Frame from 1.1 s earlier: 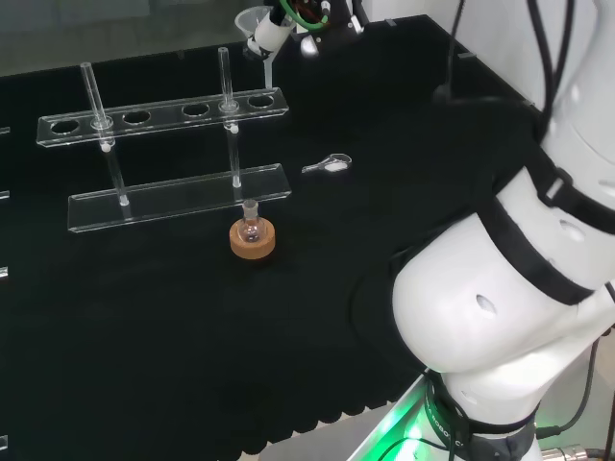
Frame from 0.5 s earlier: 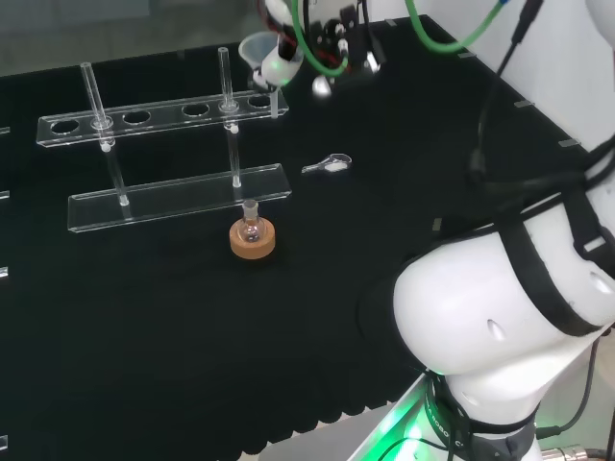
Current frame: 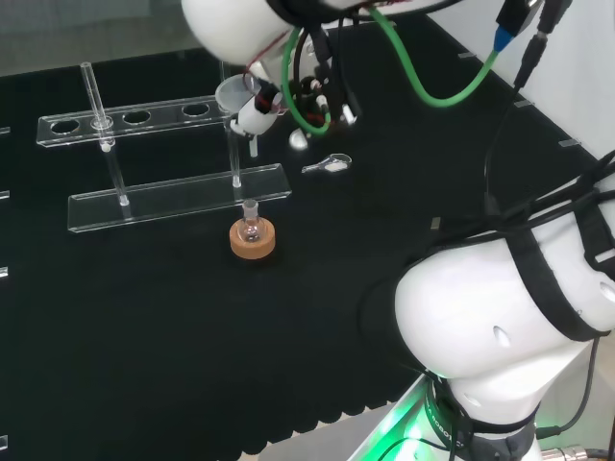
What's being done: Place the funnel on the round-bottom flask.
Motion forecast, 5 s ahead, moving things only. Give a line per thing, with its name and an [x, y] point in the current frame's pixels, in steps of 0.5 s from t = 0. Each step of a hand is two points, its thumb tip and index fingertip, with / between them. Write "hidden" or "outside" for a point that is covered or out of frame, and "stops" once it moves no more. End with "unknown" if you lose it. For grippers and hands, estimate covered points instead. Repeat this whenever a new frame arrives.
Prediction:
translucent plastic funnel: [243, 112] [236, 138] [235, 159] [235, 169] [235, 173] [240, 170] [245, 167] [245, 171] [245, 175] [244, 180] [242, 186]
five-fingered robot hand: [234, 129]/[250, 115] [224, 155]/[242, 141] [223, 173]/[241, 161] [225, 182]/[242, 171] [225, 186]/[242, 175] [230, 183]/[247, 172] [235, 180]/[251, 169] [236, 184]/[252, 173] [236, 188]/[252, 177] [235, 193]/[251, 182] [233, 198]/[249, 187]

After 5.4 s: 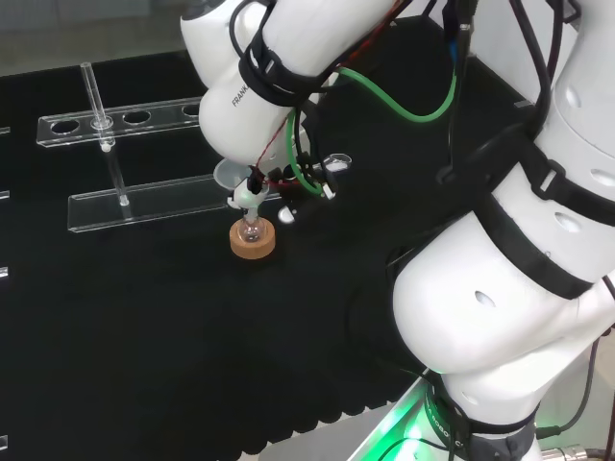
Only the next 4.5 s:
five-fingered robot hand: [231, 203]/[247, 191] [231, 205]/[247, 193] [231, 206]/[247, 194] [232, 206]/[248, 195] [229, 206]/[245, 195] [234, 208]/[252, 194] [232, 208]/[254, 192] [231, 207]/[258, 189] [238, 195]/[272, 180] [246, 177]/[286, 161]

